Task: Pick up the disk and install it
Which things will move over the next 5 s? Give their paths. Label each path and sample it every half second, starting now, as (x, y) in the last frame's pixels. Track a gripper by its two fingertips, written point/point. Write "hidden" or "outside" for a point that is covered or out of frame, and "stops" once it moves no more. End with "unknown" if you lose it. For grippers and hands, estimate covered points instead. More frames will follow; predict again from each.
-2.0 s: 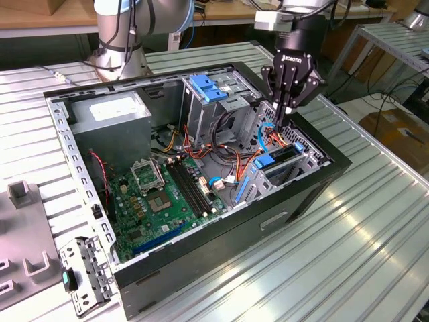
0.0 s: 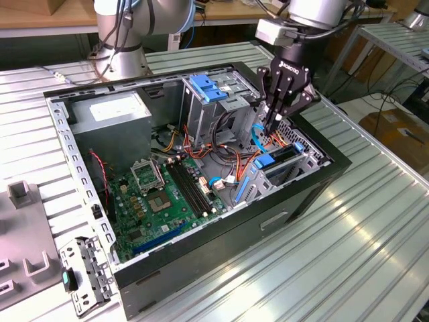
gripper: (269, 127)/(271, 129) (271, 131)/(274, 133) (271, 132)/(273, 134) (275, 136)/(277, 138) (278, 138)/(280, 140) (280, 138)/(282, 140) (280, 138)/(282, 140) (282, 140)/(284, 142) stops

